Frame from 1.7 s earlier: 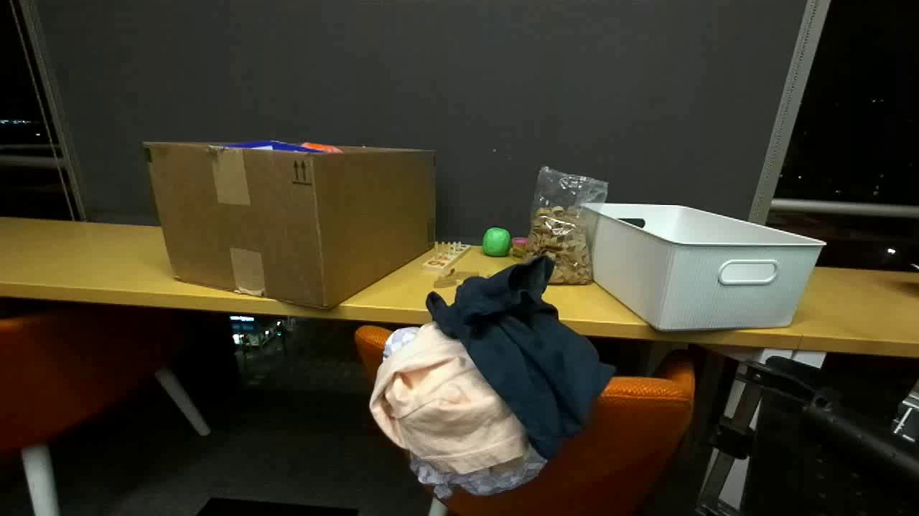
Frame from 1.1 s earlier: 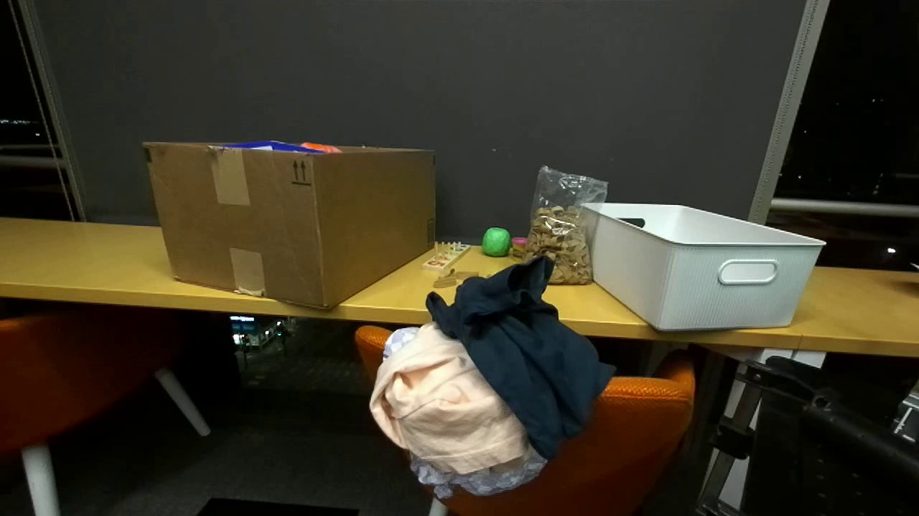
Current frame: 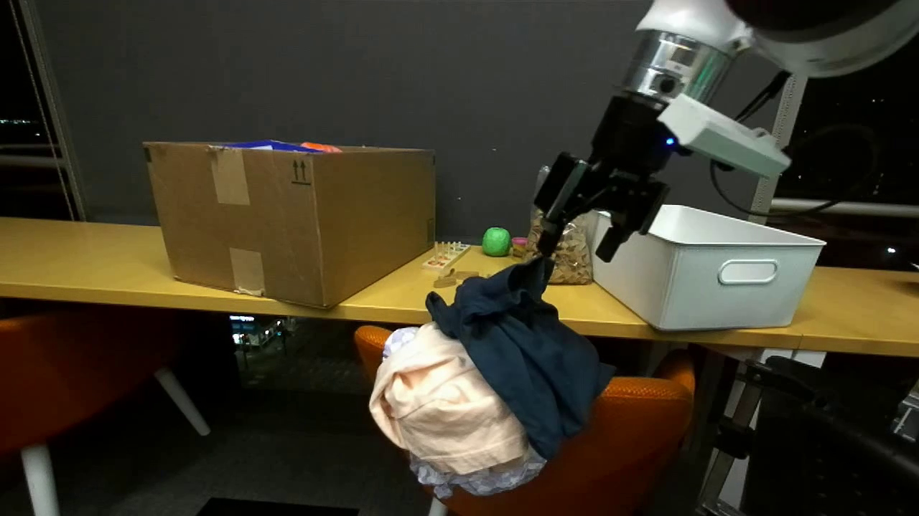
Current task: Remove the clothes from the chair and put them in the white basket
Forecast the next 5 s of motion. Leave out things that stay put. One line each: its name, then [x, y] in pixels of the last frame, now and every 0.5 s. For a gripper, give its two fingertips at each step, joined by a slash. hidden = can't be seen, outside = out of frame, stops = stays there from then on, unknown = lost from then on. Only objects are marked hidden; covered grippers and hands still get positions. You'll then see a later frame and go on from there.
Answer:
navy blue garment: [523, 351] [521, 356] [520, 361] [542, 323] [564, 285] [593, 252] [649, 236] [663, 227] [677, 218] [681, 220] [665, 243]
gripper: [599, 257]/[545, 253] [530, 290]/[473, 283] [502, 300]/[476, 296] [496, 249]/[493, 248] [535, 132]/[532, 131] [628, 68]/[626, 67] [712, 13]/[709, 12] outside outside [752, 111]/[750, 111] [711, 201]/[709, 201]

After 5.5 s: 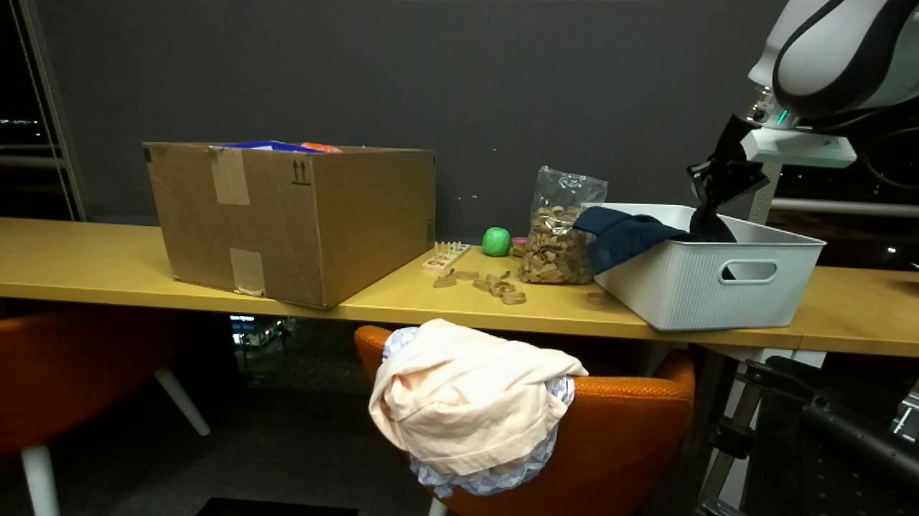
peach garment: [468, 396] [468, 396] [468, 396] [468, 396] [468, 396] [468, 396] [464, 394] [463, 368] [472, 237] [507, 99] [561, 26]
light blue checkered shirt: [474, 420] [474, 420] [474, 420] [474, 420] [474, 420] [474, 420] [477, 420] [477, 408] [464, 327] [501, 217] [545, 179]
gripper: [703, 218]/[699, 218] [696, 182]/[668, 179] [658, 130]/[608, 116] [643, 182]/[580, 159] [602, 292]/[532, 277] [557, 360]/[488, 355] [517, 364]/[484, 361] [495, 333]/[483, 332] [493, 201]/[482, 198] [522, 54]/[512, 48] outside

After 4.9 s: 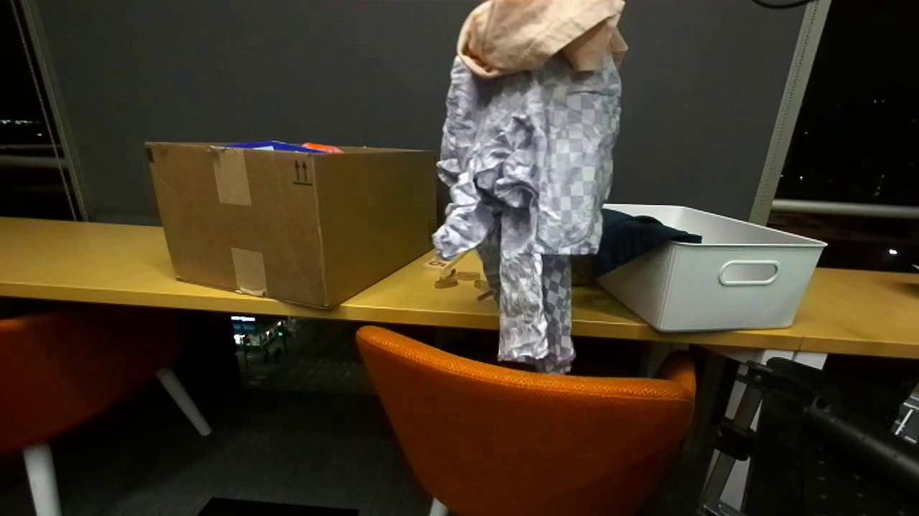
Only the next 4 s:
peach garment: [544, 20] [657, 48] [715, 27] [721, 22] [714, 121] [710, 224] [711, 243] [714, 254] [714, 254]
light blue checkered shirt: [531, 178] [625, 174] [681, 137] [704, 118] [700, 189] [700, 256] [701, 264] stops
gripper: outside [687, 34]/[678, 31] outside outside [718, 94]/[709, 93] [722, 216]/[713, 214] [738, 170]/[703, 165] [791, 59]/[735, 48] [777, 51]/[721, 35]

